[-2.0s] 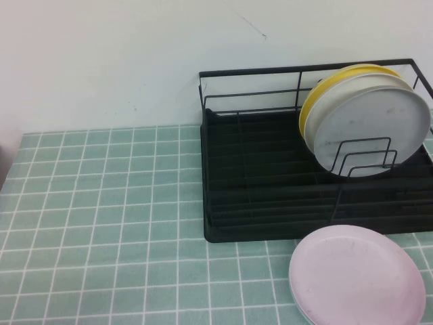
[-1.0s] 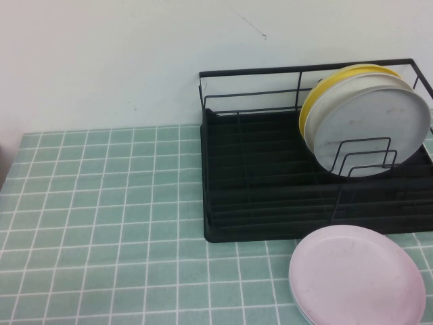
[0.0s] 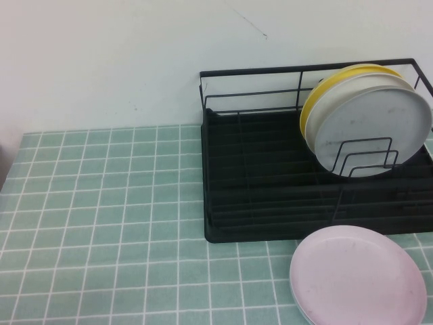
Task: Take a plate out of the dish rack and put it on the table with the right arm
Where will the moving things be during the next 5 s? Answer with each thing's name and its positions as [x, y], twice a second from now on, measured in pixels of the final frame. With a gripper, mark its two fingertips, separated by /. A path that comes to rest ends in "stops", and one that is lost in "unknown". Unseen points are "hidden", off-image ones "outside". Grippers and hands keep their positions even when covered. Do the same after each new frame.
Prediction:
gray plate: [372, 132] [372, 132] [372, 132] [372, 132] [373, 132] [374, 132] [374, 131] [374, 129] [380, 116] [396, 85] [420, 122]
robot's right gripper: outside outside [431, 101]/outside [391, 101]/[398, 73] [392, 103]/[396, 83] [391, 103]/[394, 86] [397, 88]/[398, 87] [400, 83]/[400, 81] [405, 72]/[406, 70] outside outside

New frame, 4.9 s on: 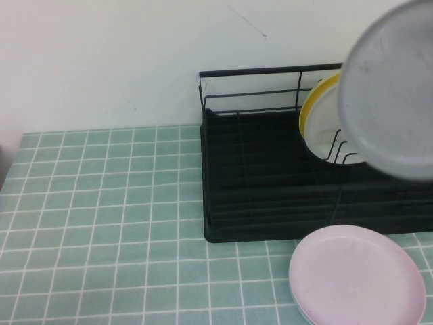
gray plate: [421, 89] [412, 232] [383, 267] [361, 269] [359, 270] [361, 275] [358, 277] stops
robot's right gripper: outside outside outside [422, 263]/[423, 263] [418, 261]/[419, 261] [414, 265]/[422, 265] [421, 256]/outside outside outside outside outside

